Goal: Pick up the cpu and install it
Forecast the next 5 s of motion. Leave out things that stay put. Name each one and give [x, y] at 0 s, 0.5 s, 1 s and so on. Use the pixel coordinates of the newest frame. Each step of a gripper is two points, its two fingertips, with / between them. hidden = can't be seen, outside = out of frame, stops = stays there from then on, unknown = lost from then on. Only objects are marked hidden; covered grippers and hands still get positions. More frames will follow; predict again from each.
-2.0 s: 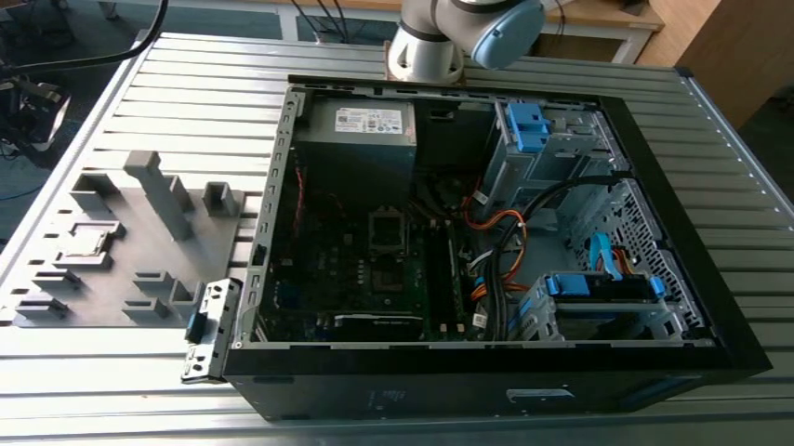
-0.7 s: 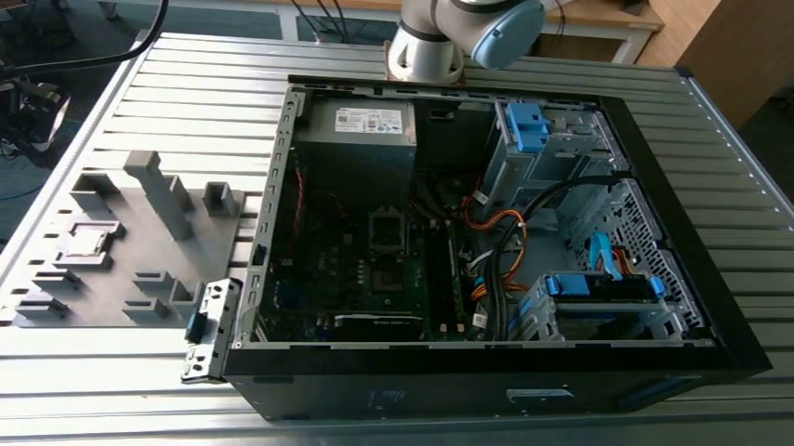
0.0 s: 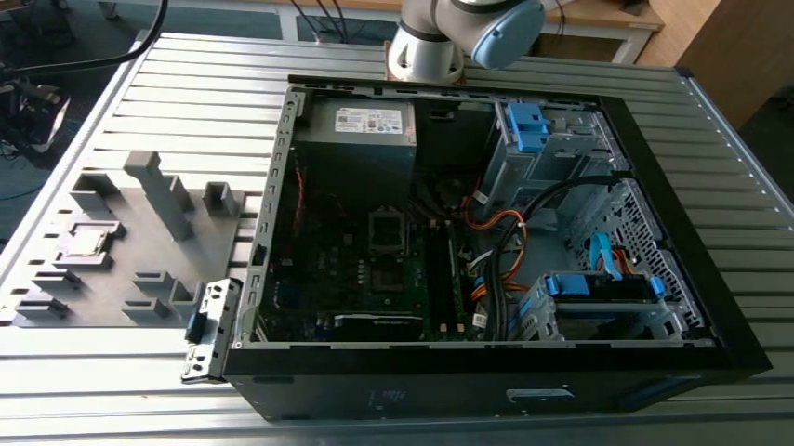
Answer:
gripper: [56, 174]/[55, 174] [55, 178]/[54, 178] [55, 183]/[54, 183] [56, 191]/[55, 191] [56, 199]/[55, 199] [56, 209]/[56, 209] [58, 217]/[58, 217] [59, 221]/[59, 221] stops

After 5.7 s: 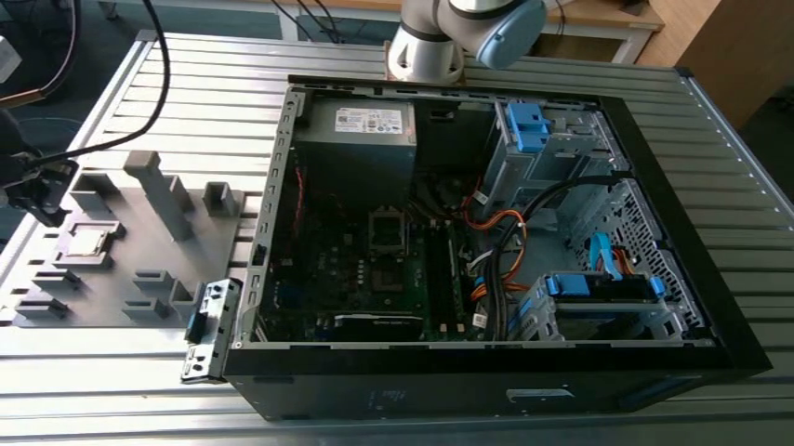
gripper: [64, 230]/[64, 230] [64, 231]/[64, 231] [67, 231]/[66, 231] [70, 231]/[70, 231] [72, 231]/[71, 231] [74, 231]/[73, 231] [75, 231]/[75, 231] [77, 231]/[76, 231] stops

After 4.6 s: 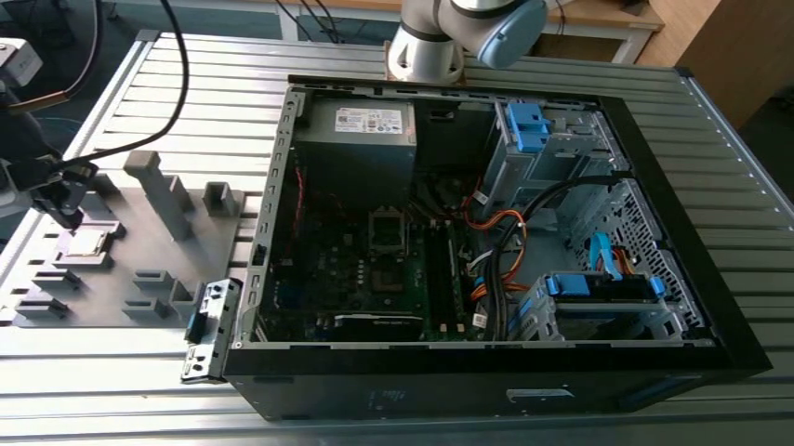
gripper: [81, 231]/[80, 231] [82, 231]/[82, 231] [84, 232]/[84, 232] [86, 232]/[85, 232] [87, 232]/[87, 232] [89, 232]/[88, 232] [91, 232]/[90, 232] [92, 232]/[92, 232] stops

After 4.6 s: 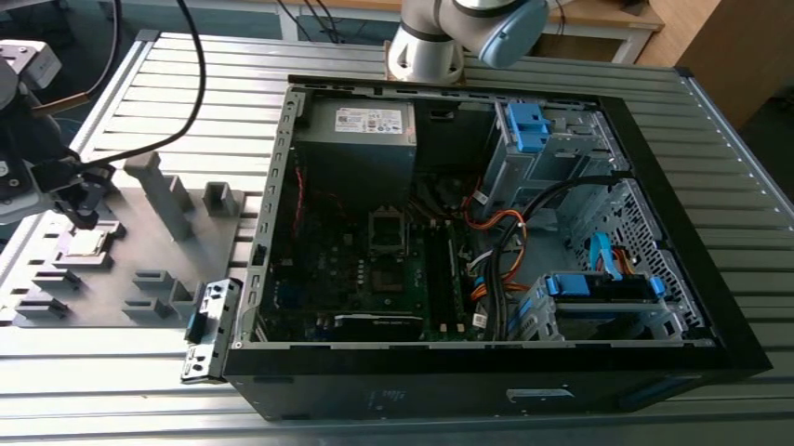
gripper: [96, 232]/[95, 232] [98, 232]/[97, 232] [99, 232]/[99, 232] [101, 232]/[100, 232] [103, 232]/[102, 232] [104, 232]/[104, 232] [106, 232]/[105, 232] [108, 232]/[107, 232] stops

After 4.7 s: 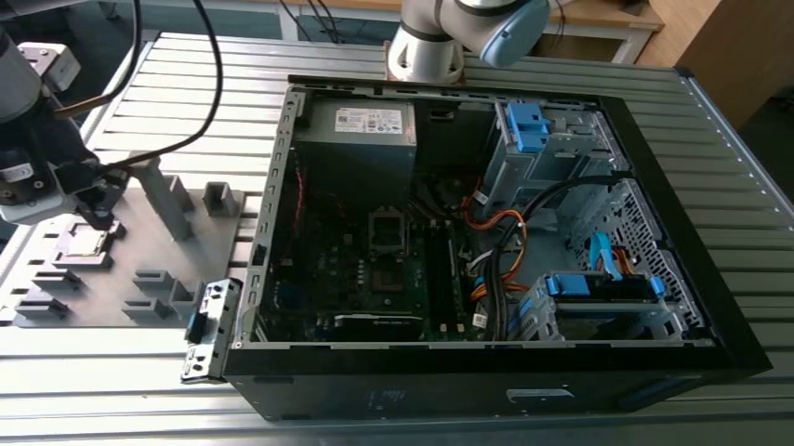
gripper: [112, 233]/[111, 233] [113, 233]/[113, 233] [115, 233]/[114, 233] [116, 233]/[116, 233] [118, 233]/[117, 233] [120, 233]/[119, 233] [121, 233]/[121, 233] [122, 233]/[122, 233] [118, 231]/[117, 231] [106, 230]/[106, 230] [92, 230]/[92, 230]

